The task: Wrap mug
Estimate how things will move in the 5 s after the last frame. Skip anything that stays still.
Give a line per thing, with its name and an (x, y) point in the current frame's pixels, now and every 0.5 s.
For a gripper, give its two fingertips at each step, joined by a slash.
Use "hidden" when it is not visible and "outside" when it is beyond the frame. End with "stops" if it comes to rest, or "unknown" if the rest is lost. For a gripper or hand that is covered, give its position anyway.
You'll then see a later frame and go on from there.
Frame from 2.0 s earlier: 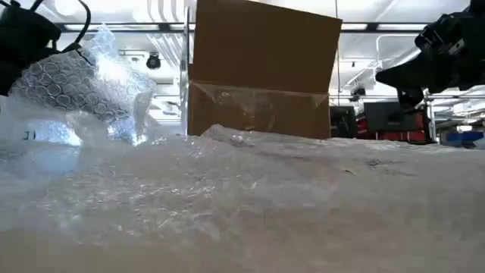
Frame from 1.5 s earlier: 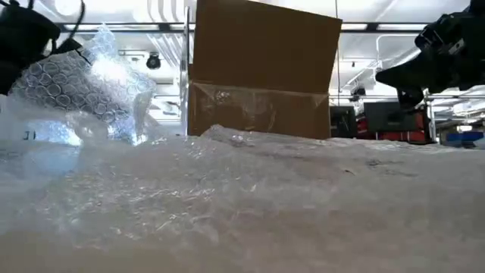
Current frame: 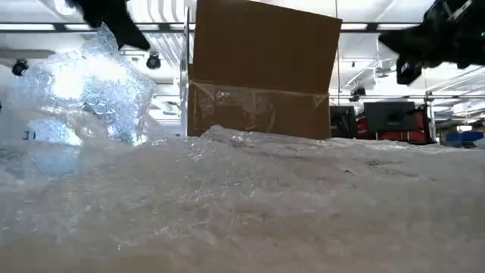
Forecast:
brown cardboard box: (261, 93) (261, 93) (261, 93) (261, 93) (261, 93) (261, 93) (256, 94) (231, 100) stops
clear bubble wrap sheet: (82, 106) (82, 106) (82, 106) (81, 108) (87, 109) (97, 106) stops
left gripper: (149, 49)/(120, 50) (120, 73)/(122, 52) (80, 83)/(104, 56) (35, 105)/(75, 90) (49, 101)/(77, 98) (92, 74)/(100, 71) (109, 92)/(123, 88) (119, 87)/(135, 85) (94, 50)/(139, 45) (86, 65)/(95, 50) (55, 74)/(64, 71)
right gripper: (378, 38)/(399, 84) (384, 72)/(374, 70) (382, 89)/(359, 67) (374, 97)/(353, 73) (370, 102)/(352, 75) (361, 101)/(343, 76) (309, 94)/(290, 82) (213, 97)/(220, 94) (249, 66)/(252, 61) (358, 85)/(347, 55) (366, 86)/(351, 51)

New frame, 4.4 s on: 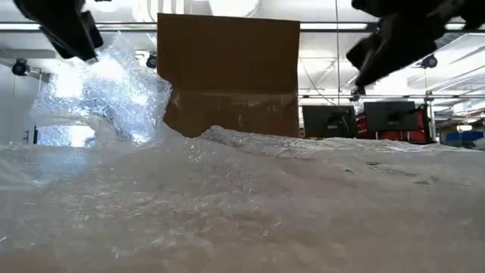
clear bubble wrap sheet: (99, 108) (99, 108) (106, 114) (119, 109) (126, 103) (122, 99) (136, 103) (148, 117) (158, 133) (155, 140) (152, 144)
left gripper: (92, 64)/(102, 46) (61, 72)/(70, 66) (67, 111)/(81, 104) (118, 79)/(126, 74) (153, 42)/(156, 38) (151, 24)/(156, 20) outside outside (18, 199)/(31, 191) (2, 163)/(15, 136) outside
right gripper: (356, 85)/(346, 56) (364, 86)/(350, 52) (361, 93)/(352, 52) (301, 68)/(326, 55) (240, 55)/(282, 64) (195, 70)/(223, 82) (216, 81)/(226, 86) (267, 115)/(266, 113) (322, 155)/(312, 148) (309, 60)/(306, 46) outside

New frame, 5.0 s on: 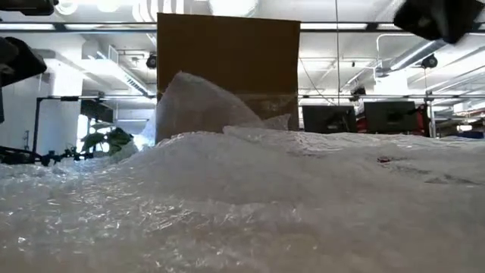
gray mug: hidden hidden hidden (220, 17) (121, 81) (89, 134) (83, 135) (84, 135) (65, 142) stops
clear bubble wrap sheet: (250, 187) (250, 187) (250, 187) (250, 187) (250, 187) (250, 187) (250, 187) (250, 187) (250, 187) (258, 188) (301, 187)
right gripper: outside outside outside outside (149, 77)/(171, 91) (115, 124)/(135, 131) (88, 99)/(111, 105) (67, 80)/(97, 91) (138, 49)/(150, 67) (320, 102)/(295, 110) (399, 191)/(367, 178)

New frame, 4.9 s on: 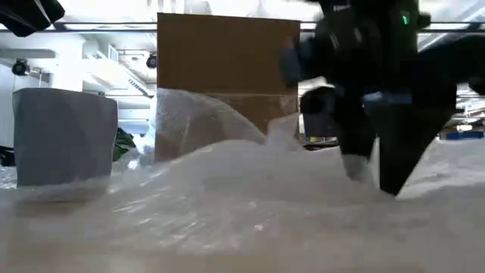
gray mug: (65, 142) (65, 142) (65, 142) (65, 142) (65, 142) (65, 142) (65, 142) (66, 142) (70, 142) (78, 142) (80, 142)
clear bubble wrap sheet: (152, 150) (152, 150) (152, 150) (152, 150) (152, 150) (152, 150) (152, 150) (150, 155) (174, 150) (199, 140) (208, 139)
clear bubble wrap sheet: (292, 190) (337, 176) (341, 178) (344, 179) (393, 173) (404, 168) (403, 167) (402, 167) (405, 167) (415, 161) (419, 160)
right gripper: (393, 196)/(356, 182) (424, 171)/(409, 163) (401, 158)/(392, 156) (366, 187)/(356, 187) (399, 177)/(393, 174) (351, 127)/(346, 127) (268, 132)/(263, 126) (256, 163)/(247, 160) (314, 177)/(305, 173) (346, 128)/(339, 96) (355, 118)/(346, 87)

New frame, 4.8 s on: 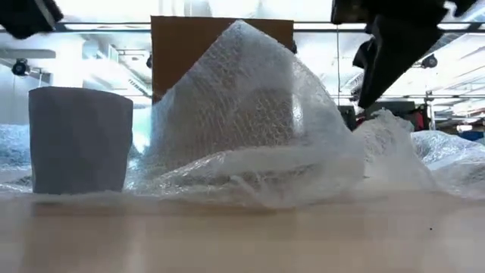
gray mug: (80, 142) (80, 142) (80, 142) (80, 142) (80, 142) (89, 143) (96, 144) stops
clear bubble wrap sheet: (208, 136) (208, 143) (212, 153) (203, 151) (164, 123) (120, 108) (101, 124) (96, 132) (94, 132) (94, 130) (94, 127)
clear bubble wrap sheet: (419, 159) (419, 161) (429, 165) (424, 167) (410, 166) (403, 165) stops
left gripper: outside (3, 155)/(14, 149) (1, 158)/(11, 153) (2, 156)/(12, 149) (12, 146)/(23, 139) (38, 153)/(48, 144) (31, 122)/(51, 110) (43, 68)/(61, 56) (57, 77)/(71, 68) (55, 96)/(70, 89) (55, 97)/(70, 89)
right gripper: (362, 108)/(354, 64) (344, 133)/(333, 121) (392, 148)/(375, 147) (369, 184)/(357, 183) (270, 118)/(269, 114) (165, 56)/(168, 51) (111, 76)/(109, 69) (107, 98)/(101, 90) (107, 96)/(101, 88) (121, 73)/(115, 65) (128, 68)/(121, 60)

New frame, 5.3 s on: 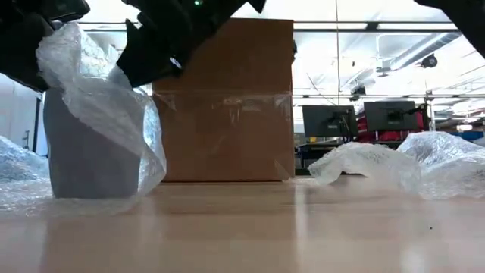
gray mug: (93, 143) (102, 142) stops
left gripper: (55, 97)/(70, 89) (59, 53)/(83, 46) (68, 74)/(66, 75) (69, 97)/(47, 107) (63, 80)/(50, 84) (44, 43)/(73, 41) (39, 77)/(43, 75) (65, 84)/(50, 98) (70, 97)/(45, 114) stops
right gripper: (110, 89)/(105, 80) (138, 111)/(129, 103) (131, 100)/(123, 93) (115, 78)/(109, 70) (120, 90)/(112, 81) (139, 110)/(130, 102) (139, 110)/(130, 102) (133, 93)/(125, 86) (117, 79)/(110, 72) (111, 86)/(104, 78) (119, 68)/(111, 61)

